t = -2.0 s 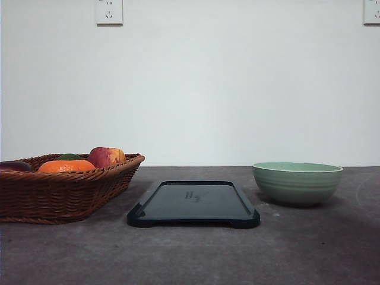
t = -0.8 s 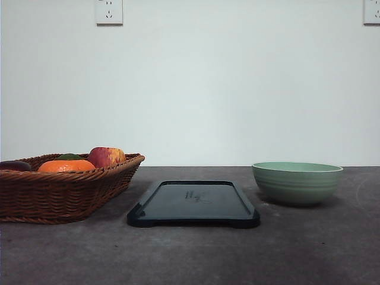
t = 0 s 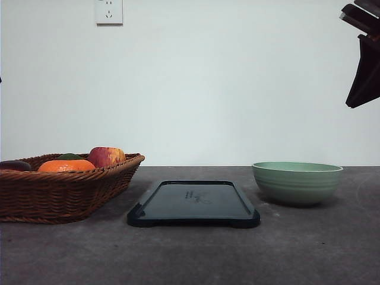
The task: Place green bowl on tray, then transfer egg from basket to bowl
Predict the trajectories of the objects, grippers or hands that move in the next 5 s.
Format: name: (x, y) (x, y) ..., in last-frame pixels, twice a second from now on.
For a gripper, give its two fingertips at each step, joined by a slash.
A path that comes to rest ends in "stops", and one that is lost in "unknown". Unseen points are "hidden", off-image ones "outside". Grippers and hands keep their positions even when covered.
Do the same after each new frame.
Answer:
green bowl: (297, 183) (297, 183) (297, 183) (297, 183) (300, 179) (292, 140) (228, 117) (193, 153) (193, 175) (194, 179) (194, 179)
robot's left gripper: outside/(2, 83) outside/(12, 79) outside/(14, 77) stops
robot's right gripper: (344, 106)/(347, 107) (341, 107)/(362, 117) (334, 119)/(355, 125) (323, 162)/(341, 166) (331, 177)/(331, 177) (326, 135)/(326, 135) (252, 103)/(252, 103) (220, 153)/(220, 153) (217, 165)/(225, 167) (218, 128)/(227, 131) (234, 94)/(243, 97)

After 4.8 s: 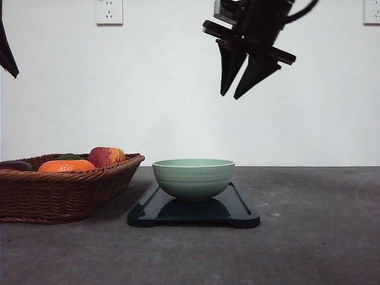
brown egg: hidden hidden hidden hidden hidden hidden hidden hidden (61, 166) (80, 145) (131, 115)
robot's left gripper: outside/(14, 76) outside/(13, 78) outside/(16, 79) (33, 98)/(62, 89) (53, 149)/(79, 145) (56, 167)/(81, 165) (56, 181)/(82, 180) (61, 182)/(76, 181) (62, 182)/(71, 182) (64, 151)/(73, 150) (134, 114)/(141, 111)
robot's right gripper: (222, 96)/(230, 99) (263, 95)/(272, 98) (313, 113)/(323, 116) (313, 108)/(323, 110) stops

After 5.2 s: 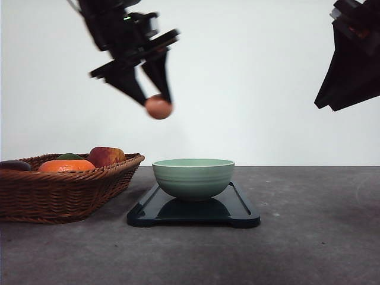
brown egg: (159, 107) (195, 107) (194, 154) (196, 164) (198, 172) hidden hidden hidden hidden hidden hidden
robot's left gripper: (167, 106)/(174, 103) (198, 112)/(206, 110) (197, 158)/(205, 158) (195, 169)/(203, 169) (202, 174)/(210, 174) (202, 183)/(210, 183) (194, 181)/(215, 181) (193, 151)/(214, 150) (155, 116)/(176, 111) (54, 117)/(79, 109) (42, 126)/(44, 126)
robot's right gripper: (314, 106)/(324, 108) (314, 106)/(324, 108) (314, 106)/(324, 108) (314, 106)/(324, 108) (314, 106)/(324, 108) (314, 106)/(324, 108) (314, 106)/(324, 109) (315, 107)/(325, 110) (317, 110)/(327, 113) (316, 109)/(327, 112) (321, 111)/(322, 111)

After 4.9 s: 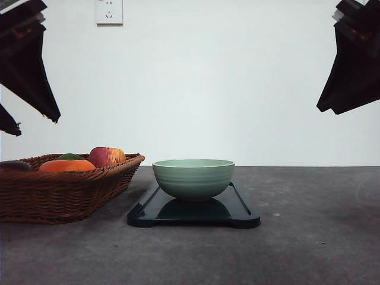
robot's left gripper: (30, 130)/(56, 121) (40, 129)/(40, 129) (27, 102)/(27, 102) outside outside stops
robot's right gripper: (317, 109)/(326, 112) (320, 109)/(321, 109) (320, 109)/(321, 109) (320, 109)/(321, 109) (319, 108)/(320, 109) (319, 108)/(320, 108) (336, 76)/(337, 76) outside outside stops

